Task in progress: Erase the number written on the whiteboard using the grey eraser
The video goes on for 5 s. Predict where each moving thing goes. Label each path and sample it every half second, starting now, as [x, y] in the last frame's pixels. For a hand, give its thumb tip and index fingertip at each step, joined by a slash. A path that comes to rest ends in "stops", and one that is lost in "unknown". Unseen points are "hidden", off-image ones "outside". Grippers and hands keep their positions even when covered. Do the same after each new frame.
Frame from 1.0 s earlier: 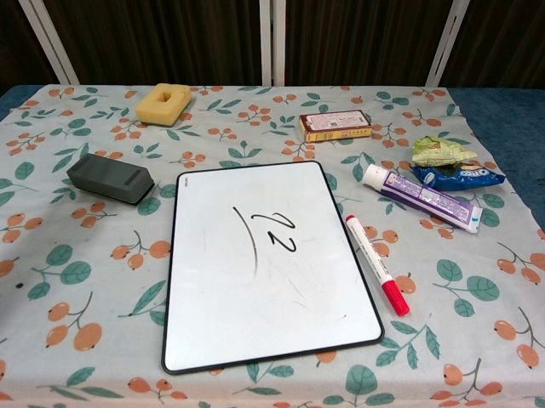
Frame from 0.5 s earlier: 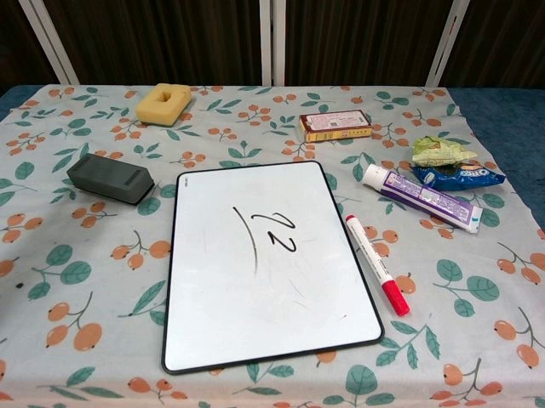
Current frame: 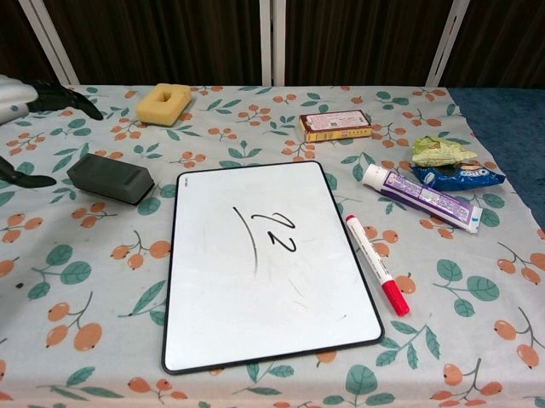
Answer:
grey whiteboard eraser: [111, 178] [111, 178] [111, 178] [112, 178] [149, 167] [210, 249] [238, 273] [257, 247] [244, 200] [239, 188] [275, 218]
silver and black robot hand: [54, 181]/[101, 118] [102, 202]/[143, 155] [101, 199]/[131, 162] [107, 194]/[126, 163] [142, 183]/[159, 151] [200, 267]/[229, 229] [230, 292]/[259, 254] [251, 266]/[277, 229] [241, 217]/[260, 185] [237, 203]/[253, 172] [272, 236]/[290, 201]

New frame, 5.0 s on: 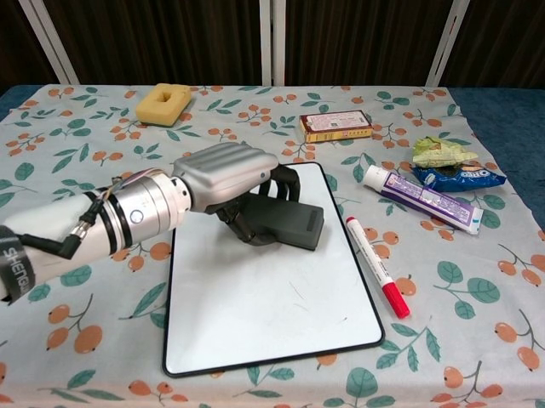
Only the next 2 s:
grey whiteboard eraser: [278, 221] [264, 258] [160, 156] [115, 153] [102, 163]
silver and black robot hand: [275, 239]/[293, 204] [254, 277]/[284, 241] [155, 173]/[172, 139] [113, 168]/[125, 137] [98, 171]/[119, 116]

